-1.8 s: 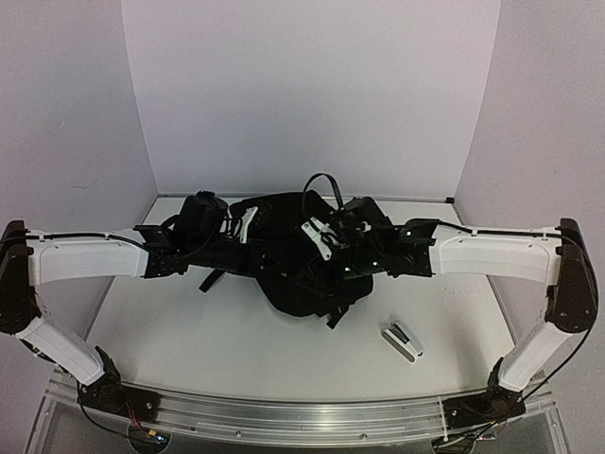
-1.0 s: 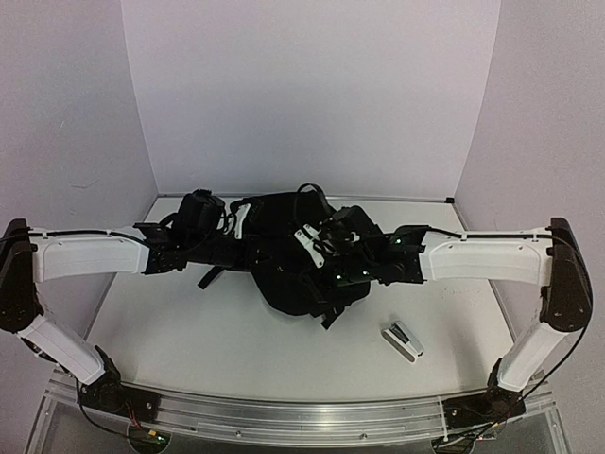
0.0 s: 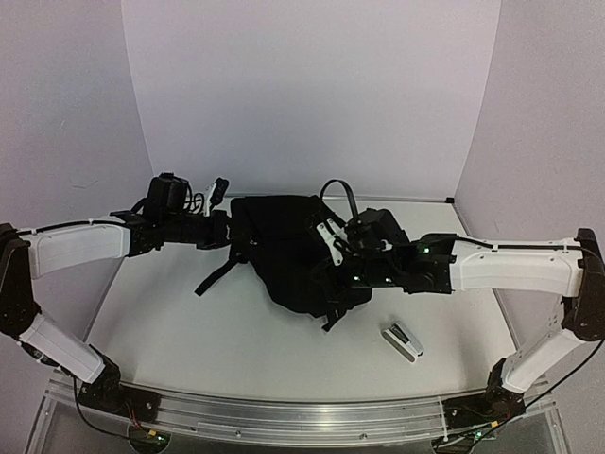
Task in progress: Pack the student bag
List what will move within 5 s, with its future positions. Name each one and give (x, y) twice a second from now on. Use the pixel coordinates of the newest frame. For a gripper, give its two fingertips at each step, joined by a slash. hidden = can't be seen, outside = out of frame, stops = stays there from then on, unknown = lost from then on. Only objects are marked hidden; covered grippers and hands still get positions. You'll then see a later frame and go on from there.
black backpack: (301, 253) (300, 259) (301, 264) (301, 265) (300, 266) (301, 265) (316, 267) (317, 275) stops
robot's left gripper: (246, 232)/(246, 232) (238, 230)/(243, 228) (214, 209)/(237, 195) (213, 233)/(232, 218) (230, 235)/(235, 229) (235, 241)/(236, 241) (271, 293)/(272, 292) (257, 291)/(277, 287) (230, 232)/(253, 221) (243, 226)/(263, 219) (244, 230)/(261, 225)
robot's right gripper: (312, 275)/(312, 275) (315, 282)/(318, 280) (333, 236)/(366, 237) (366, 271)/(388, 280) (361, 282)/(362, 282) (365, 272)/(366, 272) (366, 237)/(367, 237) (355, 215)/(371, 218) (295, 196)/(311, 194) (291, 220)/(303, 215) (293, 226)/(301, 222)

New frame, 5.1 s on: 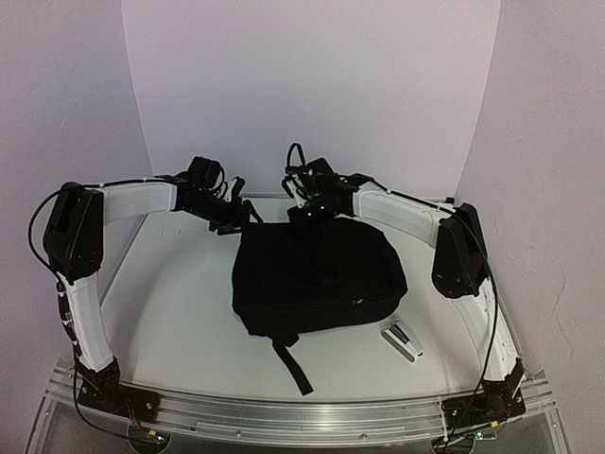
robot's left gripper: (245, 230)/(261, 224) (255, 232)/(260, 230) (257, 231)/(258, 231) (258, 231)/(258, 230) (258, 230)/(259, 230) (260, 230)/(261, 229) (245, 229)/(263, 222) (226, 228)/(248, 218) (220, 230)/(243, 220) (276, 224)/(304, 221) (294, 241)/(329, 243)
robot's right gripper: (294, 226)/(299, 224) (294, 224)/(294, 224) (299, 226)/(299, 226) (307, 236)/(307, 236) (313, 266)/(313, 266) (315, 292)/(315, 292) (307, 270)/(329, 269) (312, 246)/(335, 244) (324, 252)/(329, 251) (339, 256)/(339, 256) (336, 256)/(336, 256)

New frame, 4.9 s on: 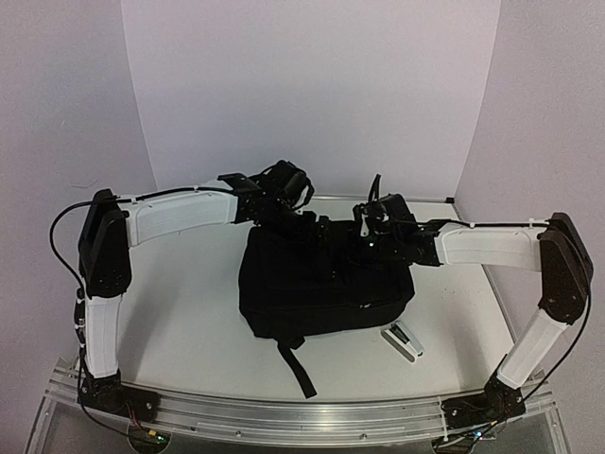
black backpack: (323, 279) (323, 278) (321, 277) (288, 273) (264, 272) (261, 272) (261, 272) (261, 272) (264, 277) (266, 281) (267, 282)
white stapler: (403, 341) (403, 341) (403, 341) (403, 341) (403, 341) (400, 343) (398, 341) (395, 337) (344, 267) (294, 259) (276, 261)
robot's left gripper: (293, 240)/(328, 242) (304, 248)/(305, 248) (297, 230)/(298, 230) (260, 226)/(260, 226) (240, 226)/(241, 226) (237, 228)/(237, 228) (237, 228)/(237, 227) (238, 228)/(239, 228) (249, 233)/(249, 233) (249, 239)/(250, 239) (248, 239)/(248, 239)
robot's right gripper: (337, 256)/(337, 256) (337, 254)/(337, 254) (341, 255)/(341, 255) (346, 246)/(372, 250) (375, 326)/(406, 331) (381, 336)/(416, 340) (372, 348)/(401, 349) (386, 346)/(400, 347) (346, 265)/(361, 266) (284, 269)/(298, 265) (267, 271)/(279, 264)

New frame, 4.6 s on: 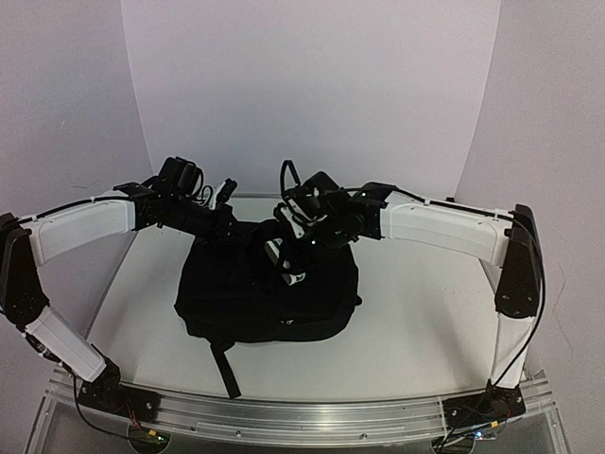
white stapler: (285, 261) (274, 261) (263, 260) (257, 261) (257, 262) (257, 264) hidden hidden hidden hidden hidden
robot's left gripper: (249, 239)/(249, 238) (247, 240)/(247, 240) (247, 241)/(247, 240) (243, 241)/(244, 241) (243, 242)/(243, 242) (243, 242)/(243, 242) (243, 242)/(243, 242) (244, 242)/(245, 242) (243, 250)/(251, 247) (217, 244)/(241, 236) (217, 275)/(229, 269)
robot's right gripper: (280, 269)/(293, 264) (267, 274)/(279, 267) (254, 267)/(266, 260) (260, 273)/(287, 259) (273, 260)/(296, 262) (263, 268)/(277, 271) (247, 259)/(255, 261) (234, 262)/(244, 264) (265, 251)/(287, 254) (248, 272)/(268, 266) (234, 281)/(251, 273)

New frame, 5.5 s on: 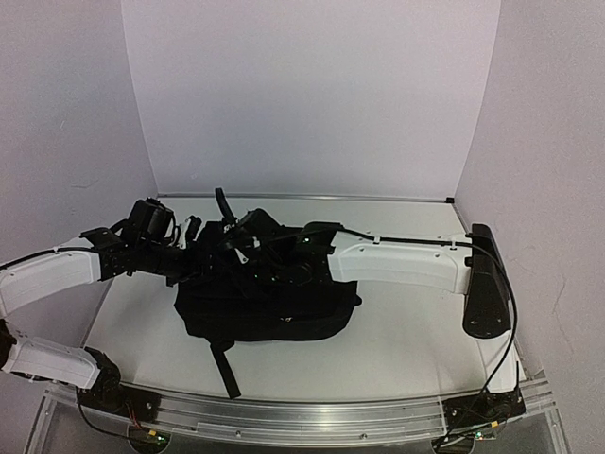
robot's left gripper: (211, 277)/(227, 269) (228, 269)/(241, 265) (243, 255)/(251, 253) (255, 258)/(260, 257) (261, 249)/(263, 249) (261, 248)/(261, 248) (257, 247)/(257, 247) (256, 248)/(257, 248) (259, 243)/(259, 243) (257, 235)/(257, 235) (261, 222)/(261, 222)
robot's right gripper: (240, 272)/(245, 268) (251, 261)/(251, 261) (260, 244)/(260, 244) (253, 245)/(253, 245) (252, 236)/(257, 238) (260, 235)/(267, 237) (258, 263)/(280, 260) (259, 276)/(275, 271) (263, 276)/(263, 276) (264, 279)/(264, 279) (267, 283)/(267, 283)

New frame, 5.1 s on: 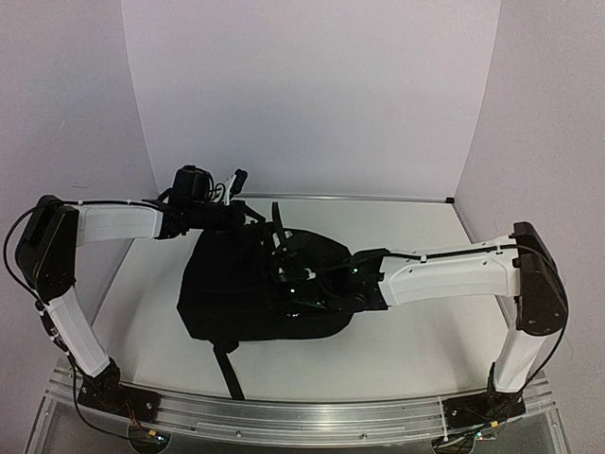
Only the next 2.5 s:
robot's left gripper: (263, 221)/(263, 221) (262, 216)/(262, 216) (265, 213)/(265, 213) (260, 214)/(265, 213) (218, 203)/(239, 193) (146, 227)/(167, 208)
robot's right gripper: (267, 283)/(267, 283) (268, 285)/(268, 285) (268, 286)/(268, 286) (263, 286)/(275, 284) (257, 255)/(298, 250) (377, 218)/(408, 229)

